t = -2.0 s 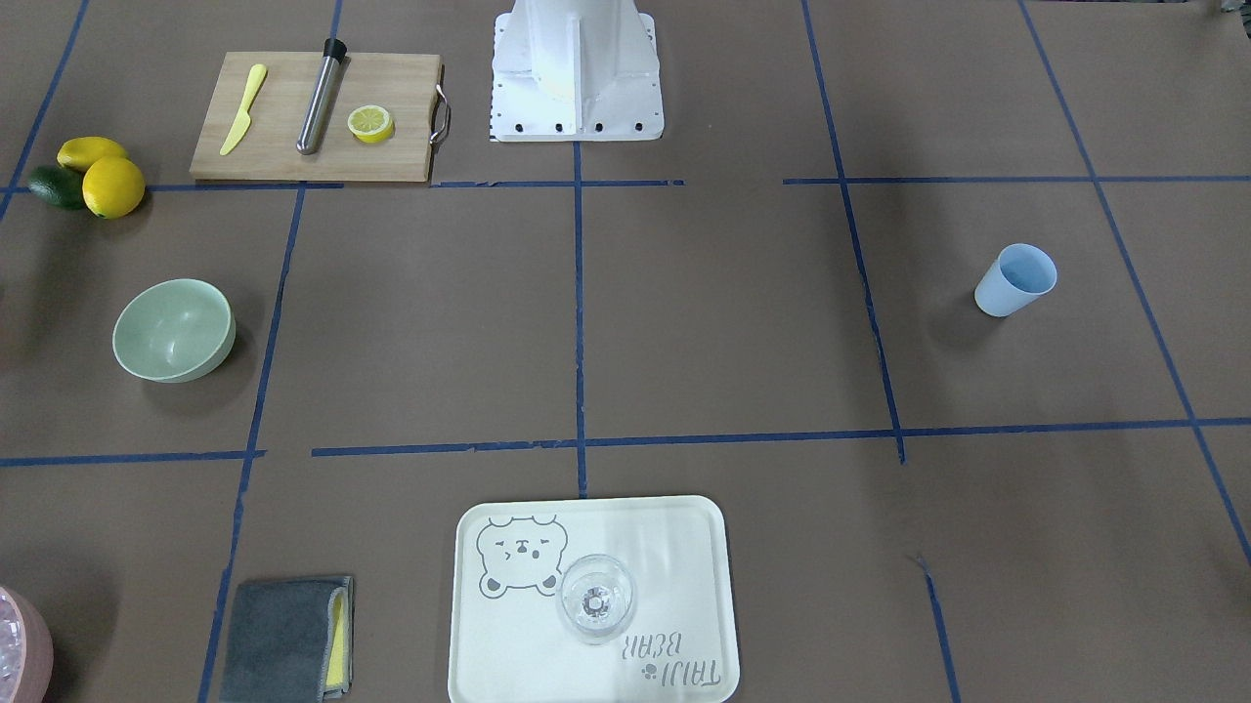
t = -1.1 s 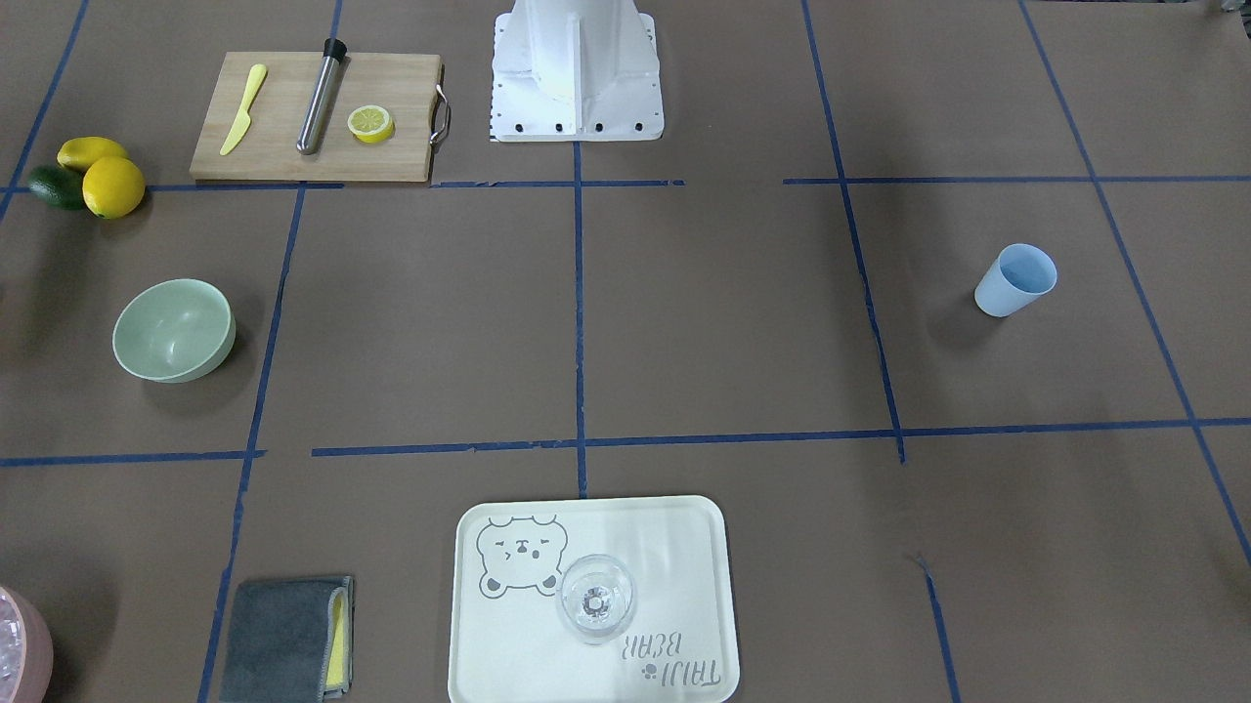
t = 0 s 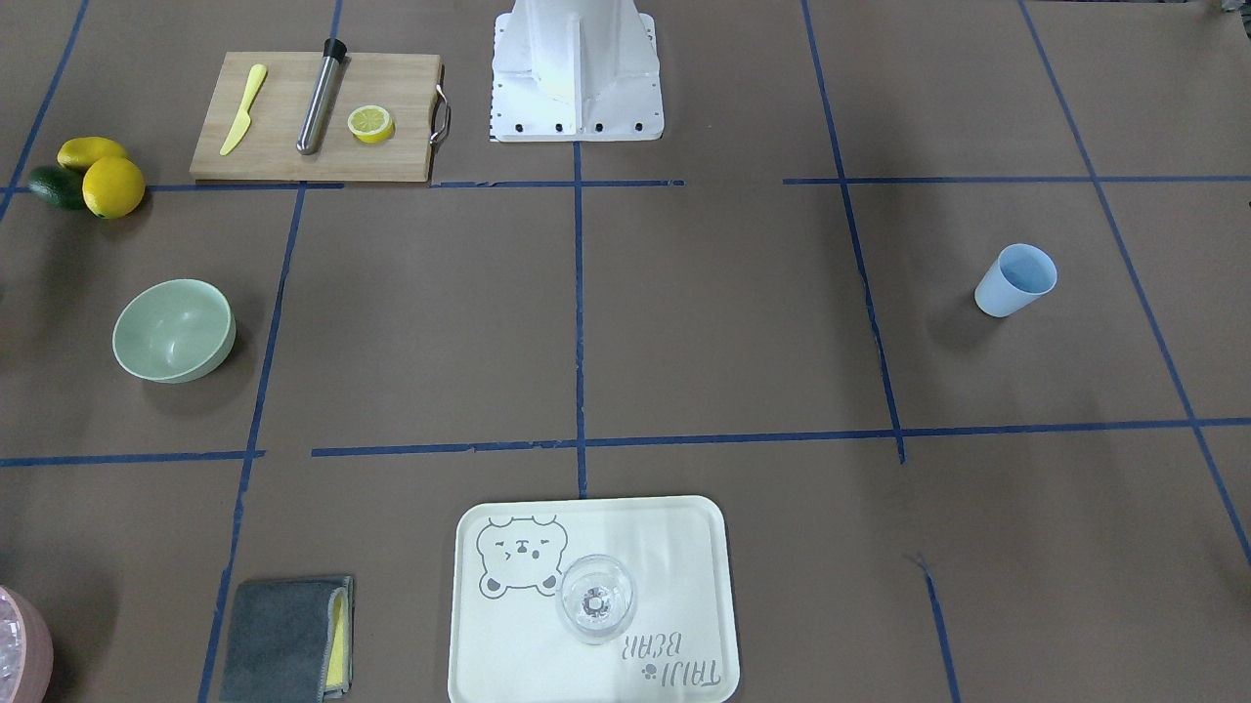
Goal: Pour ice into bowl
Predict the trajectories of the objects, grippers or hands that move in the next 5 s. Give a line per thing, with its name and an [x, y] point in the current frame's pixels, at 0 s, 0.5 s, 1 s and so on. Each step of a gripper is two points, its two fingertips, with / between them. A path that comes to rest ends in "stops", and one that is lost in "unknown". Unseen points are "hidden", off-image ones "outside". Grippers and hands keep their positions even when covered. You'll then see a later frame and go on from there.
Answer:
light green bowl: [174, 330] [174, 330] [174, 330] [174, 330] [174, 330] [205, 313] [353, 297] [548, 283] [586, 285] [624, 287] [662, 289]
robot's right gripper: outside [83, 284]/[9, 297] [164, 332]/[96, 339] [177, 344]/[114, 353] [160, 341]/[126, 345] [153, 325]/[150, 326] [305, 317]/[302, 318] [507, 289]/[504, 289] [610, 291]/[607, 291] [625, 283]/[618, 282] [640, 286]/[594, 280]

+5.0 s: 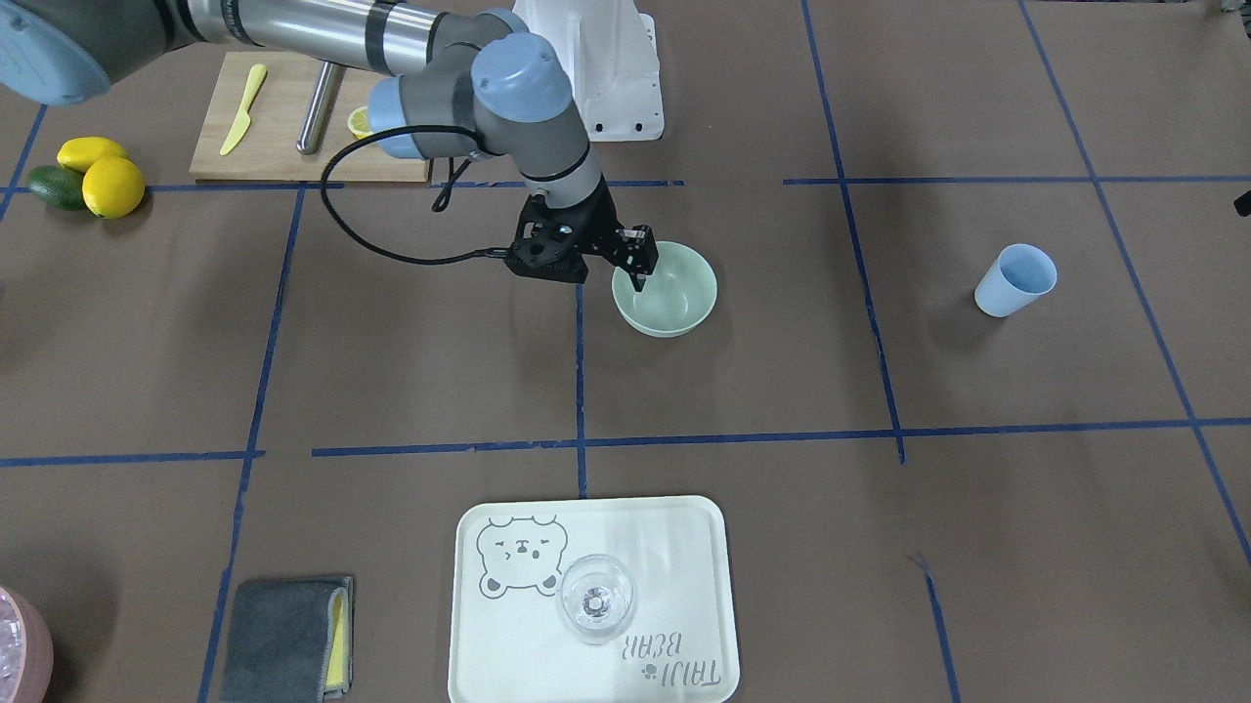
robot's left gripper: outside/[1240, 209] [1238, 254]/[1173, 232] [1141, 266]/[1075, 248] [1132, 238]/[1068, 228] [1151, 223]/[1088, 214] [1123, 238]/[1061, 237] [1106, 234]/[1041, 234] [1054, 227]/[991, 223] [1030, 237]/[969, 236] [1026, 246]/[966, 245] [1026, 253]/[965, 252]
robot's right gripper: [635, 287]/[586, 280] [476, 302]/[413, 293] [415, 307]/[352, 299] stops

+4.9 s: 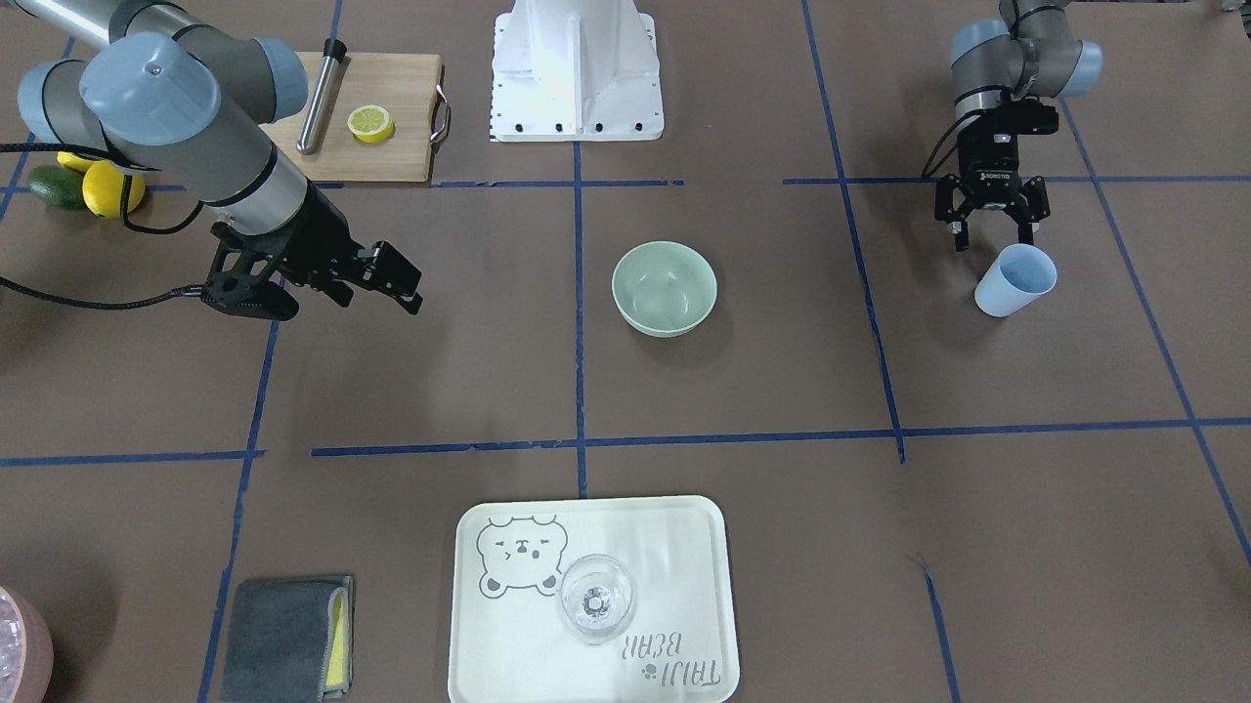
light blue cup: [1016, 279] [1016, 279] [1016, 279] [1016, 279] [1016, 279] [1016, 279] [1016, 279] [1005, 282] [991, 286] [932, 282] [857, 272]
robot's left gripper: [1026, 252]/[965, 251] [1033, 257]/[973, 258] [1039, 266]/[979, 269] [1039, 275]/[978, 279] [1040, 284]/[980, 289] [1038, 293]/[977, 300] [1040, 299]/[980, 306] [1034, 306]/[985, 312] [1030, 315]/[983, 318] [947, 324]/[895, 321] [869, 315]/[813, 311]

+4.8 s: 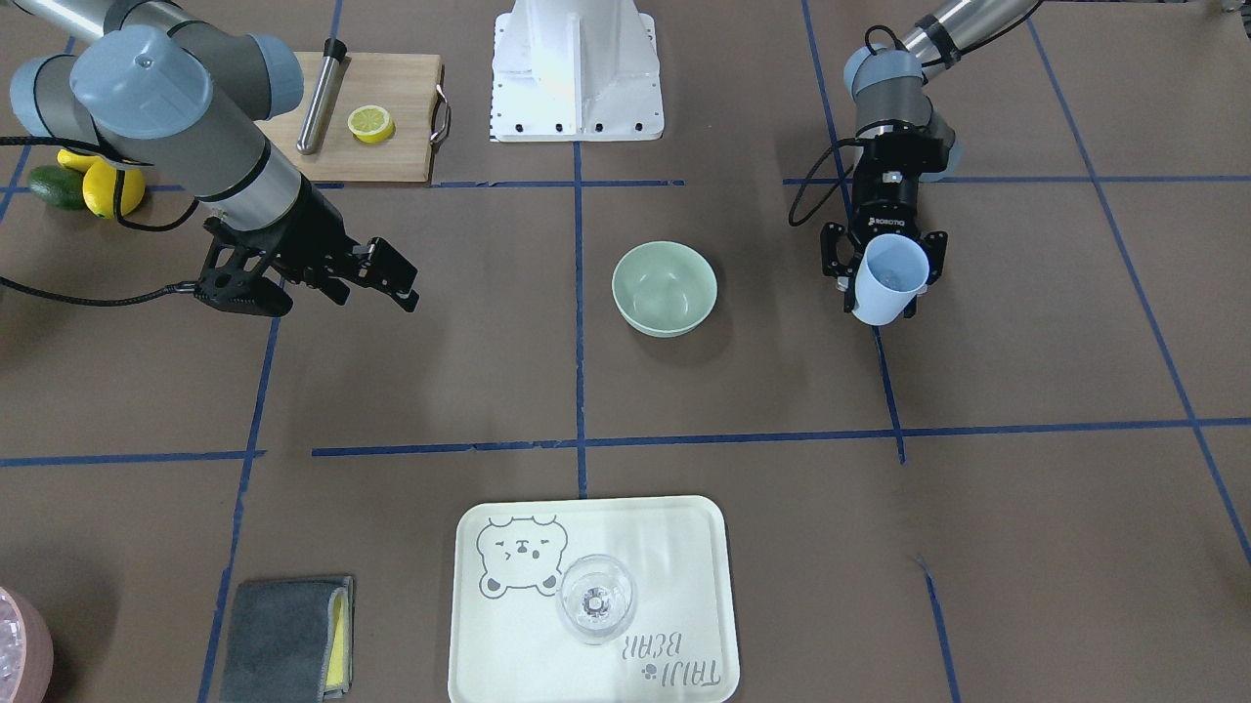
light blue cup: [889, 277] [825, 267] [771, 259] [739, 258] [729, 266] [727, 273] [727, 273] [727, 269] [729, 268] [730, 260] [730, 249]
ice cubes: hidden hidden [782, 264] hidden hidden hidden hidden hidden [657, 299] stops
robot's left gripper: [908, 317]/[854, 312] [838, 310]/[782, 307] [792, 296]/[739, 291] [768, 295]/[724, 291] [756, 299]/[728, 299] [743, 304]/[733, 307] [745, 301]/[747, 308] [736, 293]/[750, 301] [735, 288]/[755, 298] [734, 284]/[753, 294] [742, 269]/[743, 282]
robot's right gripper: [413, 306]/[349, 300] [402, 304]/[339, 298] [397, 302]/[335, 295] [394, 300]/[332, 293] [395, 299]/[332, 292] [392, 300]/[329, 292] [380, 304]/[318, 294] stops

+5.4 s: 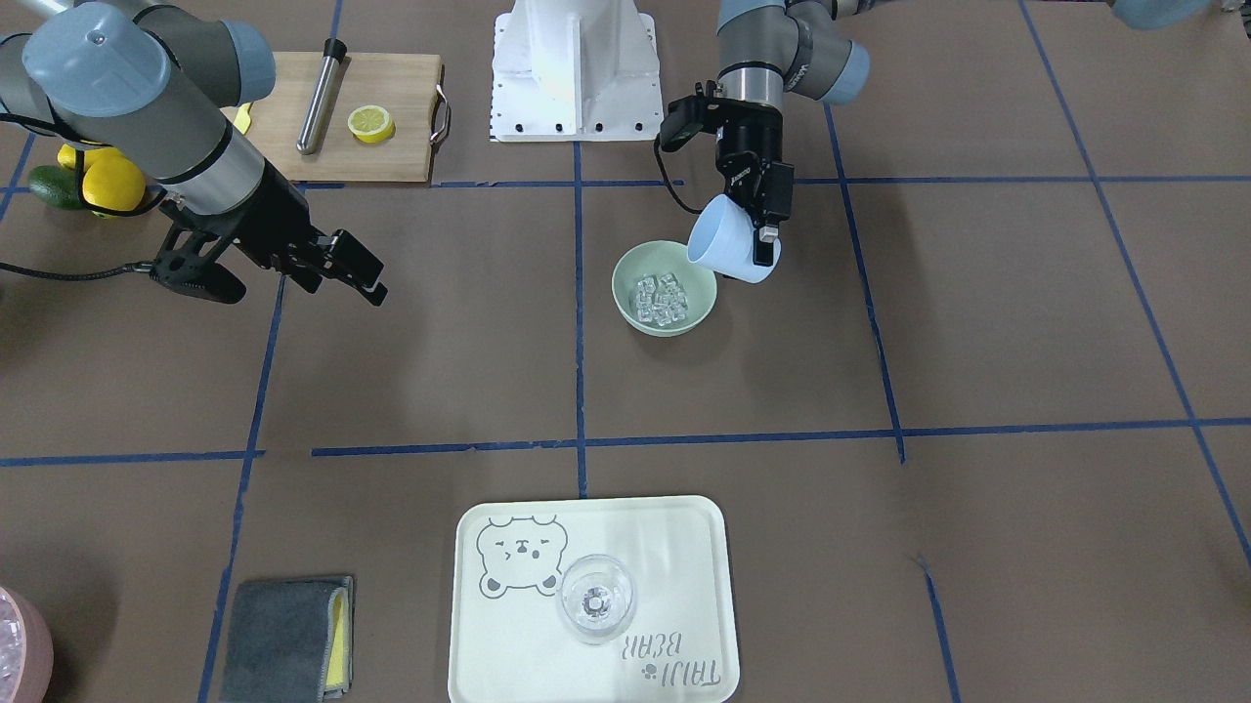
light blue cup: [731, 238] [762, 240] [792, 242] [823, 244] [921, 246] [1001, 250] [1009, 256] [1016, 262] [1013, 265] [1006, 267] [1003, 268]
robot's left gripper: [762, 267]/[736, 279] [790, 267]/[745, 276] [796, 269]/[743, 271] [838, 279]/[786, 279] [923, 283]/[874, 284] [1028, 283]/[980, 280] [1041, 286]/[993, 285] [1034, 294]/[986, 293] [1023, 297]/[977, 295] [1016, 300]/[970, 297] [1015, 300]/[967, 296]

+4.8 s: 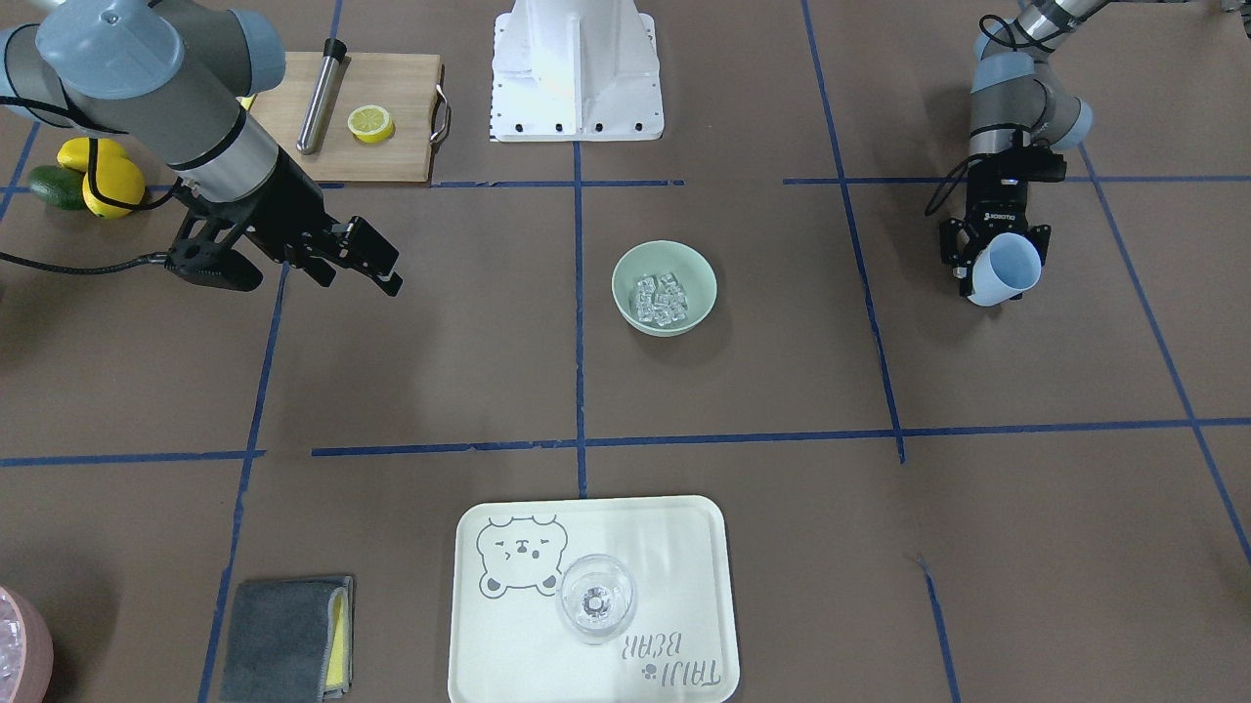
light green bowl: [665, 289] [665, 289] [665, 289] [665, 289] [665, 289] [665, 289] [665, 289] [665, 289] [665, 289] [655, 285] [629, 275]
ice cubes: [659, 299] [659, 299] [659, 299] [659, 299] [659, 299] [659, 299] [659, 299] [659, 299] [659, 299] [652, 296] [632, 286]
robot's left gripper: [1014, 300]/[968, 297] [1025, 294]/[962, 289] [1029, 274]/[965, 265] [1040, 252]/[977, 239] [1064, 230]/[1002, 213] [1119, 241]/[1052, 224] [1173, 287]/[1099, 270] [1232, 310]/[1153, 290] outside/[1195, 293] outside/[1211, 289] outside/[1228, 282]
robot's right gripper: [396, 291]/[335, 283] [399, 288]/[338, 279] [401, 280]/[340, 273] [402, 280]/[340, 273] [414, 273]/[352, 268] [489, 248]/[425, 250] [585, 237]/[522, 238] [649, 276]/[585, 270] [656, 292]/[595, 285] [641, 290]/[606, 286] [606, 281]/[603, 281]

